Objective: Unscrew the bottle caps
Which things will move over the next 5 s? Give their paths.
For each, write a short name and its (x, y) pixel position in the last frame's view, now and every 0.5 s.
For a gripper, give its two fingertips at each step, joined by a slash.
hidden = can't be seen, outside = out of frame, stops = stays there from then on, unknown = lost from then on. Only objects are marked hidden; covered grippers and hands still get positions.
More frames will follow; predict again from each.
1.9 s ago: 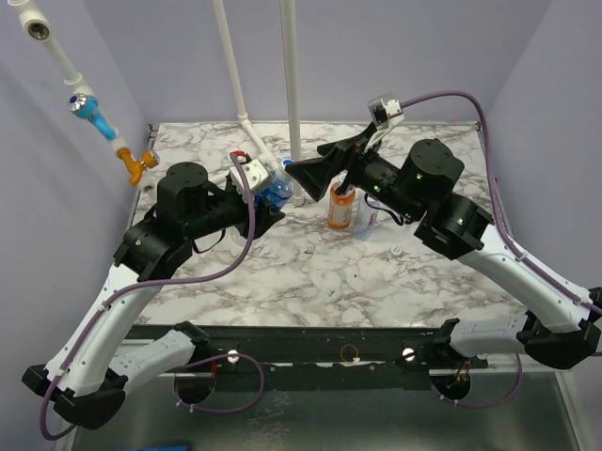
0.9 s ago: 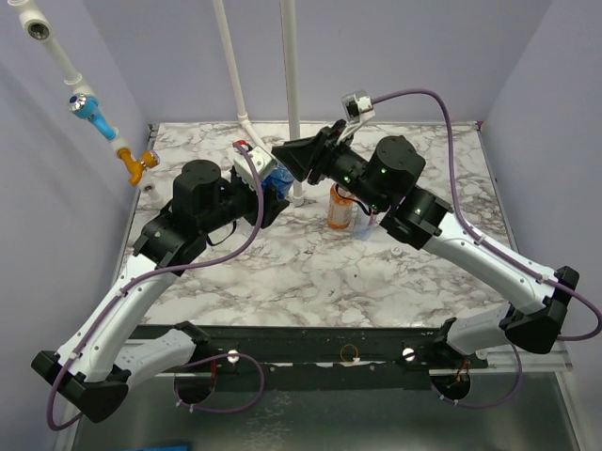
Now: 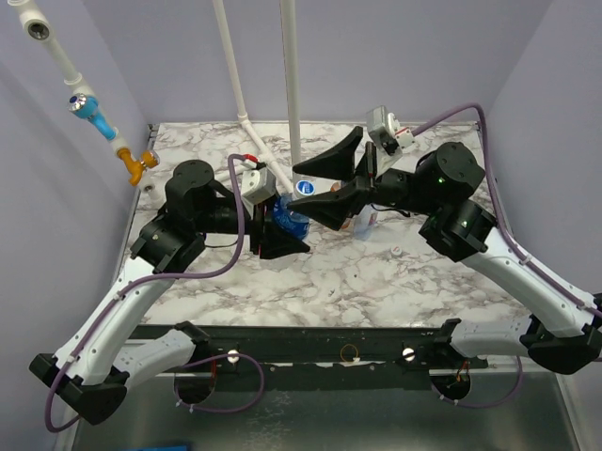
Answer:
clear bottle with blue label: (287, 225) (284, 200) (282, 192) (281, 190) (281, 190) (282, 189) (282, 188) (282, 188) (282, 188) (289, 213) (290, 231)
blue and white bottle cap: (305, 188) (300, 167) (297, 155) hidden hidden hidden hidden hidden hidden (310, 183) (311, 195)
robot's left gripper: (310, 226)/(310, 245) (295, 197)/(304, 213) (289, 184)/(302, 200) (290, 185)/(302, 200) (292, 188)/(304, 203) (315, 227)/(315, 246) (304, 198)/(312, 215) (292, 184)/(304, 199) (292, 183)/(304, 198) (305, 203)/(312, 220) (314, 242)/(310, 260)
robot's right gripper: (289, 202)/(293, 167) (283, 144)/(307, 127) (282, 155)/(302, 145) (281, 151)/(296, 143) (281, 149)/(289, 144) (294, 198)/(294, 185) (305, 144)/(330, 118) (284, 147)/(304, 133) (282, 144)/(291, 138) (288, 171)/(293, 162) (297, 214)/(294, 199)

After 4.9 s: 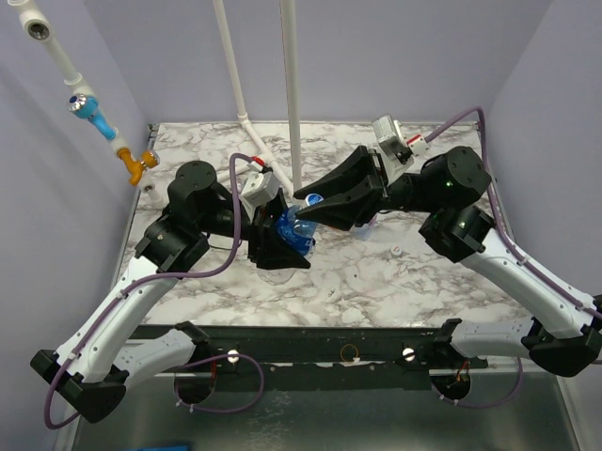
clear bottle with blue label: (291, 238) (285, 205) (279, 191) (280, 193) (288, 235) (286, 217) (284, 199) (282, 190) (282, 206) (281, 221) (281, 231)
blue and white bottle cap: (313, 201) (304, 167) hidden hidden (310, 195) hidden hidden hidden hidden hidden hidden
robot's left gripper: (314, 240)/(311, 259) (304, 203)/(311, 221) (290, 187)/(302, 203) (291, 190)/(302, 205) (312, 238)/(309, 257) (311, 217)/(313, 235) (292, 185)/(304, 200) (293, 185)/(304, 200) (299, 220)/(304, 239) (296, 229)/(300, 249) (296, 229)/(300, 249)
robot's right gripper: (297, 214)/(294, 199) (302, 157)/(316, 131) (277, 150)/(294, 137) (282, 151)/(289, 145) (294, 204)/(293, 190) (291, 170)/(309, 136) (278, 149)/(301, 133) (288, 146)/(297, 140) (307, 161)/(312, 148) (353, 160)/(363, 158) (384, 233)/(393, 236)

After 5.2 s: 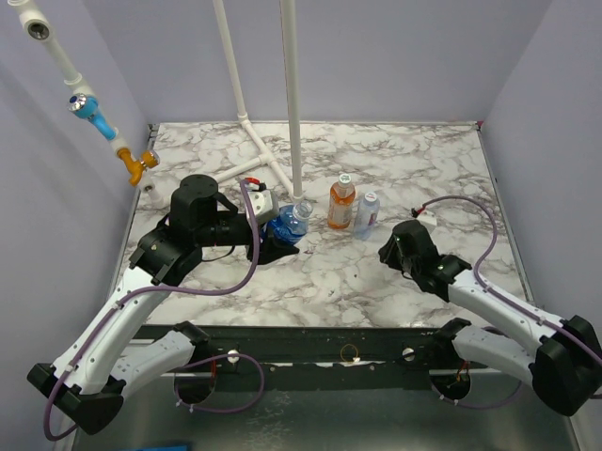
clear bottle with blue label: (281, 230) (281, 230) (282, 228) (284, 225) (287, 221) (290, 217) (287, 208) (283, 204) (286, 205) (291, 207) (290, 213)
robot's left gripper: (296, 229)/(300, 249) (296, 228)/(300, 248) (297, 227)/(301, 246) (299, 224)/(303, 243) (302, 222)/(307, 241) (304, 218)/(310, 236) (301, 207)/(313, 239) (274, 195)/(296, 227) (264, 194)/(288, 227) stops
robot's right gripper: (383, 250)/(391, 253) (378, 260)/(397, 269) (367, 225)/(388, 229) (336, 203)/(343, 178) (318, 196)/(315, 165) (303, 194)/(302, 176) (298, 184)/(299, 175) (298, 186)/(302, 178) (297, 182)/(303, 176) (287, 195)/(294, 188) (282, 202)/(289, 195)

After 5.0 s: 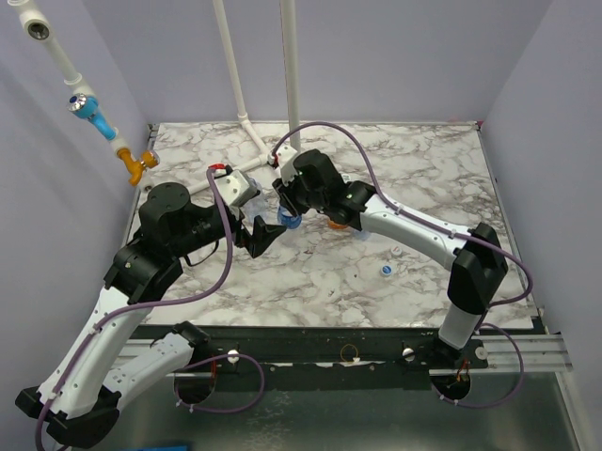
orange drink bottle: (340, 204) (340, 204) (340, 204) (340, 204) (340, 204) (339, 204) (335, 199) (323, 185) (312, 189) (295, 190) (289, 188)
white bottle cap with green print: (345, 179) (345, 179) hidden (345, 179) hidden hidden hidden hidden (339, 155) (321, 154) (317, 148)
robot's left gripper: (262, 193)/(287, 226) (263, 194)/(287, 227) (263, 194)/(287, 228) (264, 194)/(288, 228) (266, 195)/(289, 229) (268, 195)/(291, 228) (268, 194)/(291, 228) (270, 195)/(293, 228) (273, 185)/(297, 218) (282, 180)/(304, 213) (292, 189)/(297, 198)
robot's right gripper: (282, 201)/(290, 194) (280, 202)/(293, 189) (274, 203)/(298, 180) (309, 167)/(341, 148) (332, 186)/(364, 172) (333, 179)/(355, 170) (336, 180)/(345, 176) (328, 151)/(336, 144) (326, 162)/(331, 153) (310, 157)/(314, 150) (307, 154)/(311, 148)

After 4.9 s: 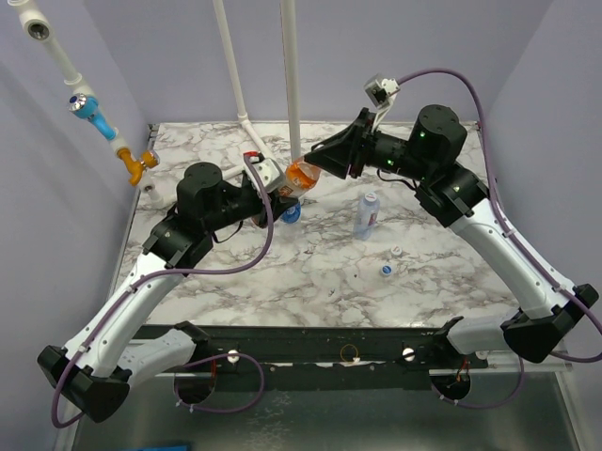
orange drink bottle: (289, 189) (288, 184) (288, 179) (288, 179) (289, 181) (291, 191) (293, 200) (287, 189) (288, 189) (296, 225) (292, 210)
white bottle cap with green print: (317, 149) (315, 139) (310, 128) (309, 128) (309, 129) (313, 142) (317, 156) hidden hidden (320, 181) hidden
robot's left gripper: (292, 189)/(298, 198) (291, 184)/(297, 193) (293, 179)/(300, 187) (293, 179)/(300, 187) (296, 183)/(302, 191) (312, 229)/(312, 239) (303, 206)/(307, 216) (294, 191)/(300, 200) (294, 191)/(300, 200) (310, 231)/(310, 241) (310, 228)/(310, 238)
robot's right gripper: (307, 154)/(312, 148) (310, 143)/(328, 130) (306, 130)/(321, 121) (303, 126)/(309, 121) (301, 131)/(304, 126) (316, 186)/(310, 174) (309, 141)/(319, 116) (292, 141)/(306, 128) (295, 140)/(300, 135) (305, 189)/(300, 177) (298, 188)/(296, 150)

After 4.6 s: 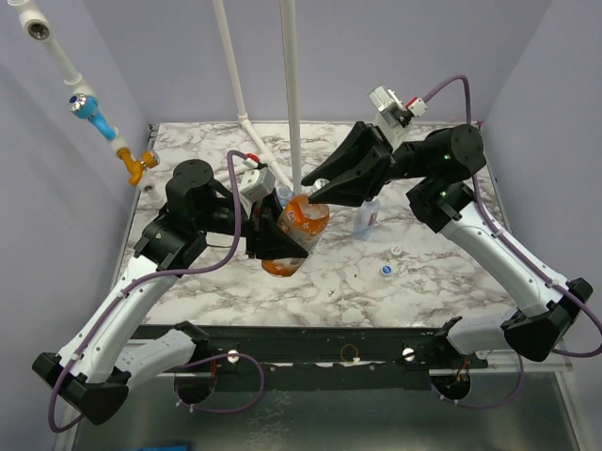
orange drink bottle: (296, 232) (290, 204) (287, 185) (286, 183) (287, 189) (292, 216) (292, 218) (286, 185) (285, 182) (287, 182) (294, 231)
white bottle cap with green print: (322, 185) hidden hidden hidden hidden (316, 169) (317, 171) (307, 138) (304, 134) (304, 132) (318, 181)
robot's left gripper: (310, 239)/(309, 249) (306, 212)/(309, 222) (289, 187)/(296, 196) (290, 185)/(296, 194) (292, 189)/(298, 197) (310, 229)/(309, 239) (309, 226)/(309, 236) (292, 187)/(298, 196) (292, 185)/(298, 193) (295, 186)/(301, 195) (309, 243)/(306, 252)
robot's right gripper: (308, 198)/(302, 186) (298, 172)/(305, 137) (294, 145)/(313, 127) (294, 143)/(307, 132) (295, 141)/(299, 136) (311, 185)/(308, 173) (309, 179)/(310, 141) (300, 143)/(321, 122) (294, 135)/(306, 124) (293, 134)/(298, 128) (312, 194)/(307, 181)

